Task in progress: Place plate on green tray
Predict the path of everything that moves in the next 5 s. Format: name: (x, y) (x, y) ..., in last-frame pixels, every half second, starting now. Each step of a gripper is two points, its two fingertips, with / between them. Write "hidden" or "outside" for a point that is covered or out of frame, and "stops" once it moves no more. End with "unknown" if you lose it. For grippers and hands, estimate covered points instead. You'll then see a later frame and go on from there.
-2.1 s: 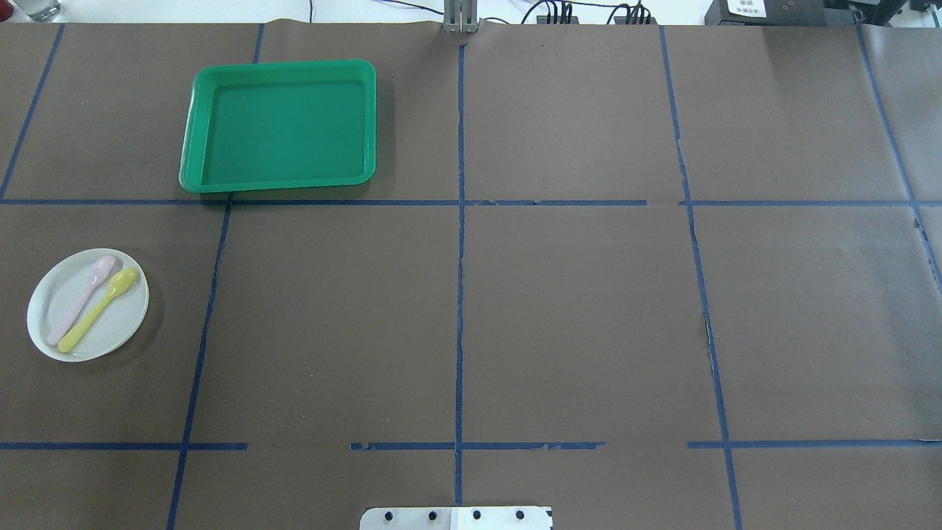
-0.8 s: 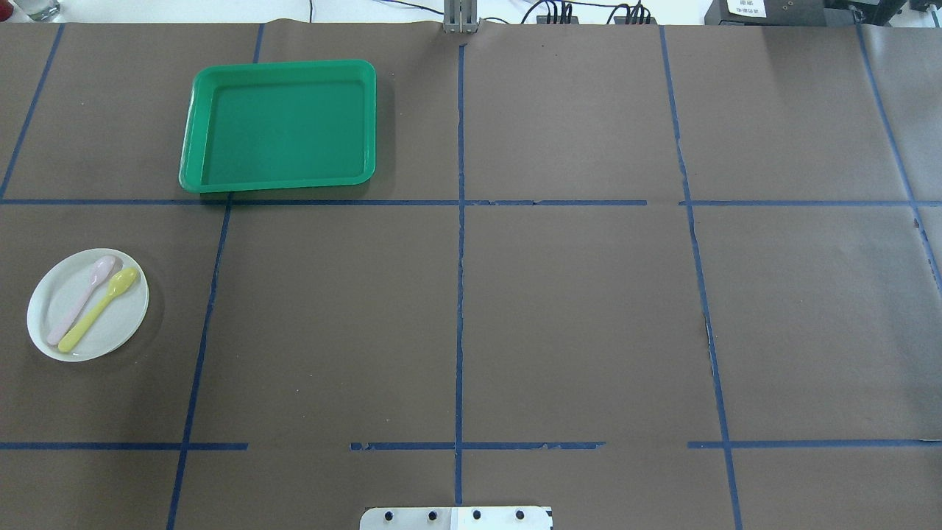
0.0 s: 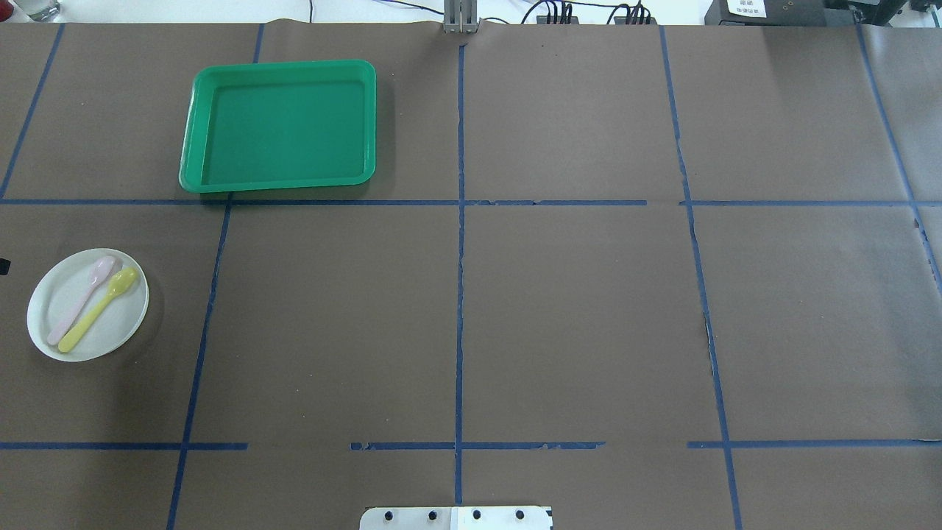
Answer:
white plate: (88, 305) (88, 305) (88, 305) (88, 305) (89, 305) (92, 312) (91, 317) (77, 305) (104, 251) (187, 164) (242, 125)
pink spoon: (84, 297) (84, 297) (84, 297) (84, 297) (84, 297) (89, 304) (90, 309) (78, 298) (102, 247) (178, 162) (230, 125)
yellow spoon: (99, 308) (99, 308) (99, 308) (99, 308) (99, 308) (104, 314) (104, 320) (91, 309) (120, 256) (200, 165) (253, 124)
black robot gripper: (9, 266)/(3, 272) (27, 273)/(18, 278) (45, 280)/(32, 284) (61, 286)/(44, 289) (60, 289)/(48, 290) (56, 297)/(51, 298) (49, 305)/(45, 306) (35, 296)/(30, 299) (59, 250)/(54, 253) (137, 174)/(133, 179) (196, 142)/(192, 148)

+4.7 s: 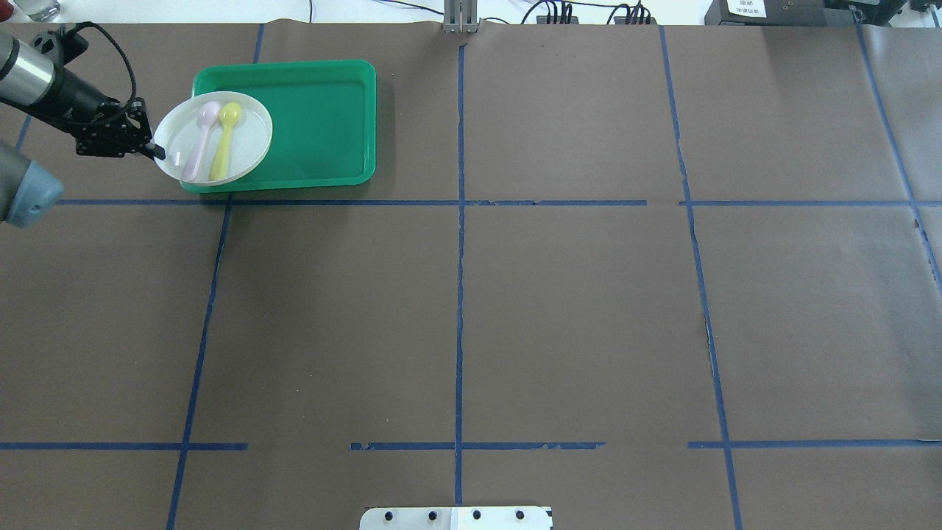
white plate: (213, 138) (256, 118) (273, 112) (283, 111) (287, 121) stops
pink spoon: (203, 137) (243, 119) (259, 114) (271, 114) (280, 122) stops
yellow spoon: (225, 138) (267, 116) (282, 110) (294, 110) (302, 122) stops
black robot gripper: (163, 152)/(159, 158) (213, 137)/(208, 143) (232, 136)/(228, 141) (245, 137)/(238, 143) (244, 129)/(223, 151) (231, 111)/(199, 145) (179, 98)/(160, 119) (127, 85)/(120, 93) outside outside outside

